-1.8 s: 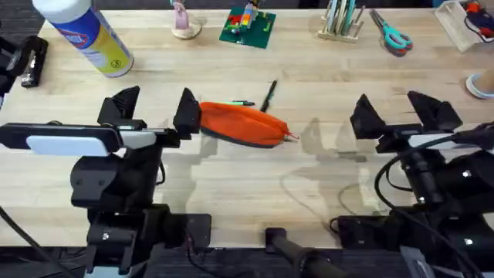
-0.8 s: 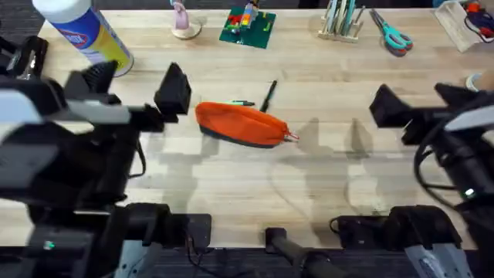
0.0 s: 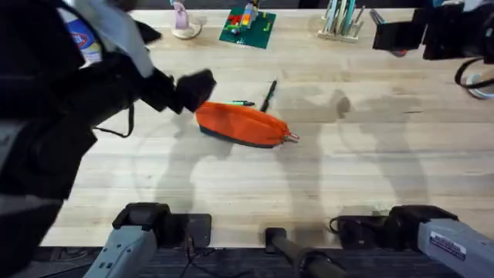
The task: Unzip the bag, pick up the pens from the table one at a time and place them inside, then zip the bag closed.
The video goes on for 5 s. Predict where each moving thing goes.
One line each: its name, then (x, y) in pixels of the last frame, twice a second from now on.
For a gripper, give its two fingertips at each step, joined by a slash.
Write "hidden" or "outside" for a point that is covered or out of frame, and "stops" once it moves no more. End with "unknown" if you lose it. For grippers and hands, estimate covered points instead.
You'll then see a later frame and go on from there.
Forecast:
robot's left gripper: (163, 37)/(206, 67) (184, 42)/(219, 78) (187, 66)/(214, 105) (165, 58)/(190, 99) (167, 68)/(184, 105) (187, 78)/(198, 112) (198, 86)/(207, 117) (203, 85)/(212, 114) (205, 90)/(213, 118) (209, 104)/(209, 104) (209, 104)/(209, 104)
robot's right gripper: (382, 36)/(431, 33) (381, 35)/(430, 33) (381, 36)/(430, 33) (381, 34)/(430, 32) (381, 37)/(429, 35) (380, 39)/(429, 36) (380, 39)/(429, 36) (380, 39)/(429, 36) (380, 39)/(429, 36) (380, 39)/(429, 36) (358, 46)/(398, 41)

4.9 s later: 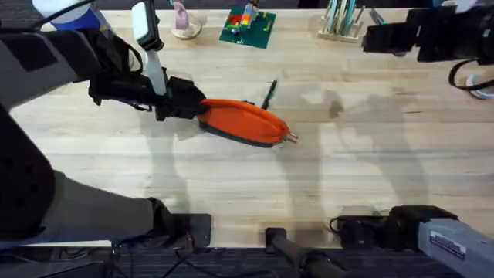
robot's right gripper: (368, 40)/(411, 38) (344, 66)/(376, 47) (343, 98)/(367, 68) (340, 109)/(360, 74) (330, 121)/(345, 91) (311, 130)/(320, 105) (290, 139)/(294, 114) (282, 144)/(285, 120) (283, 131)/(283, 128) (284, 130)/(284, 130) (282, 114)/(282, 114)

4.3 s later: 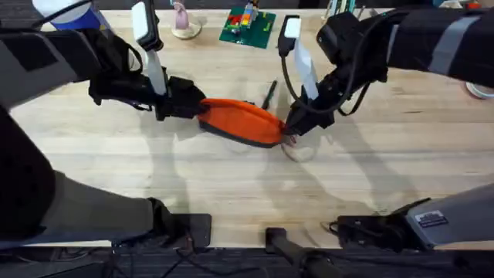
robot's left gripper: (209, 104)/(209, 104) (209, 104)/(209, 104) (209, 104)/(209, 104) (209, 103)/(209, 103) (208, 103)/(208, 103) (208, 104)/(208, 104) (208, 104)/(208, 104) (208, 104)/(208, 104) (205, 90)/(212, 118) (201, 83)/(209, 112) (168, 65)/(192, 93)
robot's right gripper: (284, 130)/(284, 130) (284, 125)/(284, 125) (282, 112)/(282, 112) (263, 105)/(263, 105) (233, 93)/(233, 93) (210, 108)/(210, 108) (210, 115)/(210, 98) (213, 119)/(215, 80) (229, 97)/(236, 58) (233, 95)/(240, 56) (233, 95)/(240, 56)

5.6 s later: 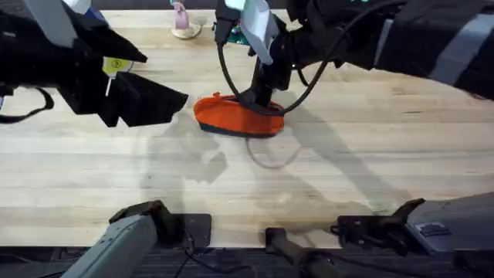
robot's right gripper: (239, 93)/(248, 55) (247, 86)/(258, 44) (255, 60)/(255, 60) (263, 75)/(263, 75) (258, 96)/(258, 95) (256, 104)/(256, 104) (253, 117)/(253, 117) (250, 131)/(254, 104) (250, 132)/(255, 104) (242, 122)/(255, 97) (229, 32)/(257, 9)

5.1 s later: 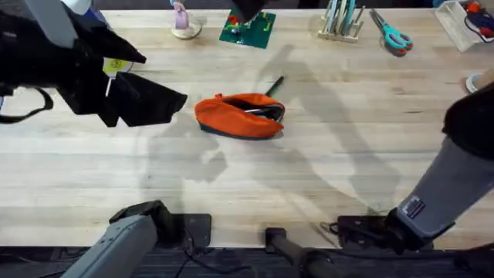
robot's right gripper: (242, 17)/outside (286, 7)/(324, 14) outside/(325, 21) outside/(323, 25) (277, 33)/(305, 57) (279, 52)/(305, 70) (273, 60)/(299, 76) (271, 70)/(295, 85) (269, 71)/(285, 81) (271, 79)/(271, 79) (277, 83)/(277, 83)

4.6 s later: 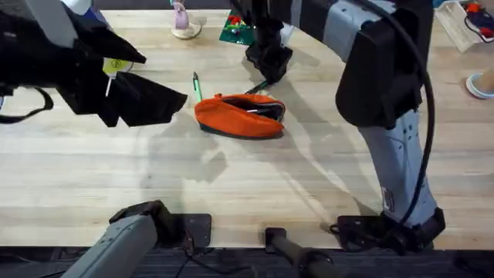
black and teal pen: (262, 85) (274, 86) (285, 87) (287, 83) (284, 76) (272, 66) (271, 52) (285, 33) (308, 41) (336, 53) (361, 50)
robot's right gripper: (271, 79)/(271, 79) (281, 84)/(281, 84) (293, 80)/(293, 80) (302, 76)/(302, 76) (300, 68)/(300, 68) (278, 50)/(278, 50) (272, 28)/(272, 28) (276, 17)/(276, 17) (315, 26)/(316, 26) (322, 23)/(322, 23) (342, 32)/(342, 31)

